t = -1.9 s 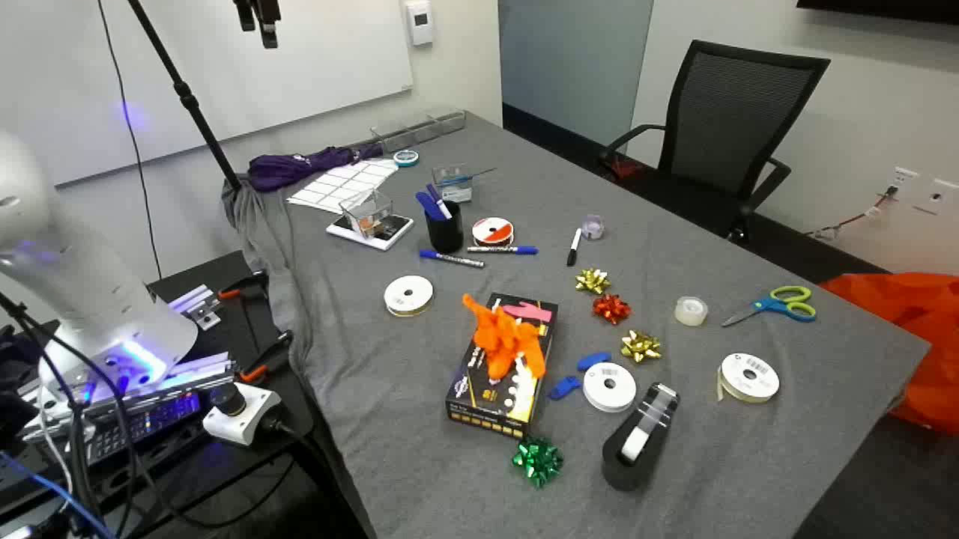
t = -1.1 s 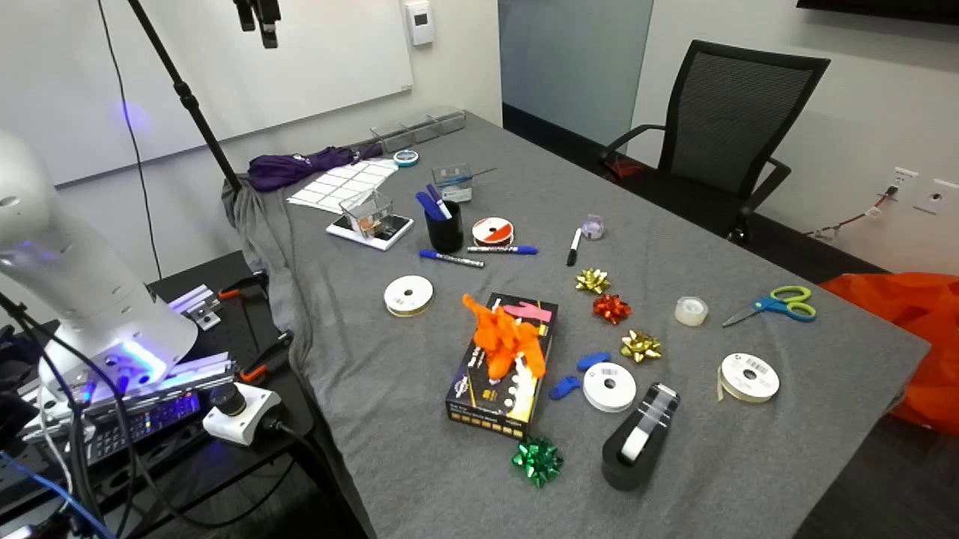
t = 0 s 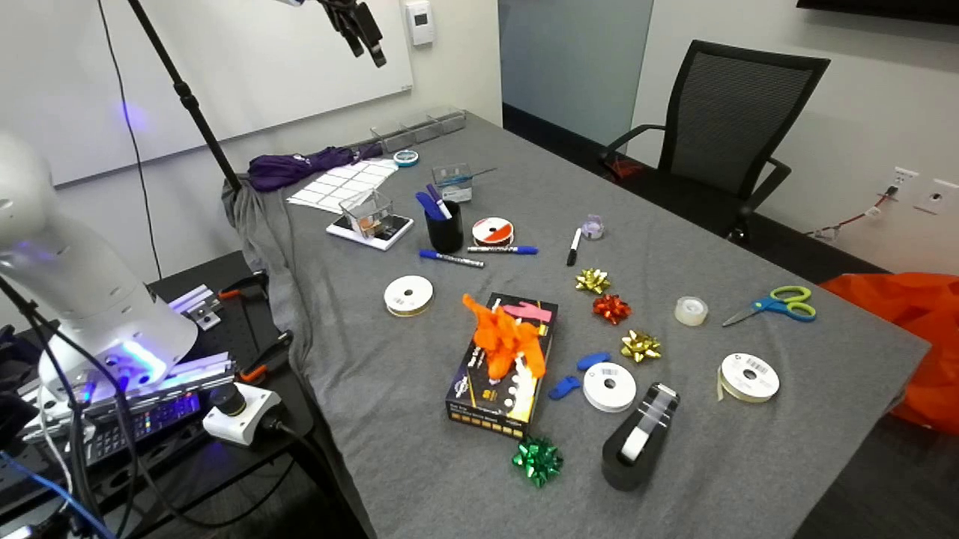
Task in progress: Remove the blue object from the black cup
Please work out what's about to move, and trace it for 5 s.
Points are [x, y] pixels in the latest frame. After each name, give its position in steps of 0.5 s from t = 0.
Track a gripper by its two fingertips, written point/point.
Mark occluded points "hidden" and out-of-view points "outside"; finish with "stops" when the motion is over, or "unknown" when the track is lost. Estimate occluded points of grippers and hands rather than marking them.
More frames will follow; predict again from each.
gripper: [383, 62]/[362, 53] [414, 104]/[398, 95] [424, 126]/[410, 119] [426, 130]/[412, 124] [431, 162]/[416, 160] [427, 181]/[409, 178] [433, 188]/[413, 184] [441, 195]/[421, 192] [442, 204]/[421, 199] [441, 210]/[430, 207] [437, 209]/[437, 209]

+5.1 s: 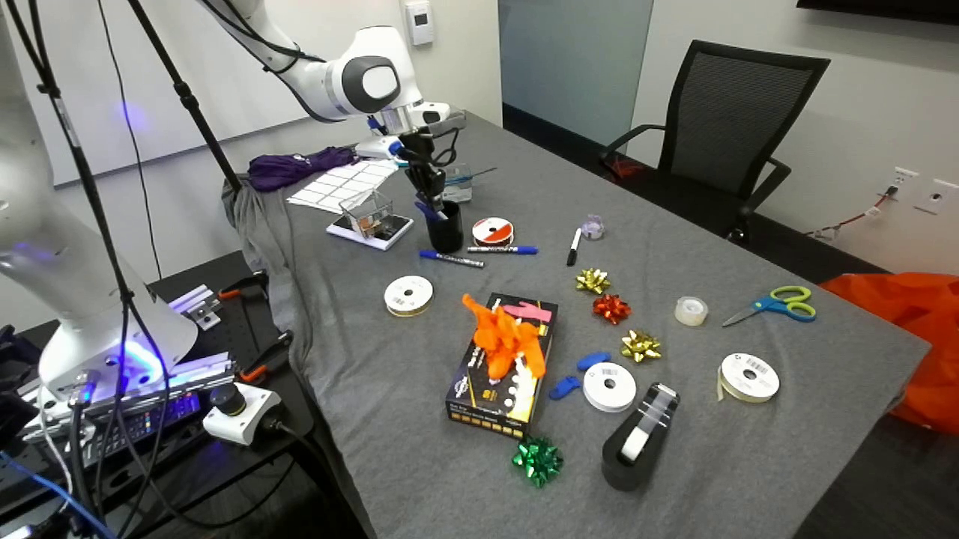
flat blue plastic tool: [436, 219] [436, 216] [436, 216] [436, 216] [436, 216] [436, 216] [436, 216] [437, 210] [437, 205] [434, 196] [416, 188]
gripper: [439, 209]/[436, 209] [456, 208]/[442, 206] [451, 205]/[430, 200] [431, 200]/[409, 191] [431, 202]/[409, 191] [434, 210]/[411, 198] [432, 213]/[419, 206] [432, 211]/[425, 207] [428, 209]/[424, 207] [420, 200]/[417, 198] [395, 176]/[391, 174]

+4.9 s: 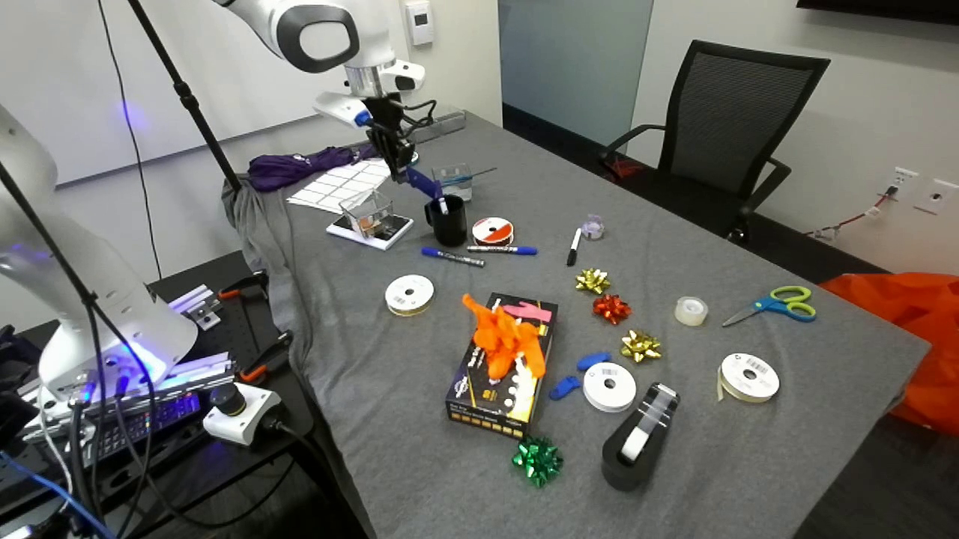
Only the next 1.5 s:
flat blue plastic tool: [421, 181] [403, 206] [417, 255] [435, 308]
gripper: [404, 181]/[400, 179] [386, 199]/[381, 198] [402, 251]/[396, 251] [430, 274]/[416, 276]

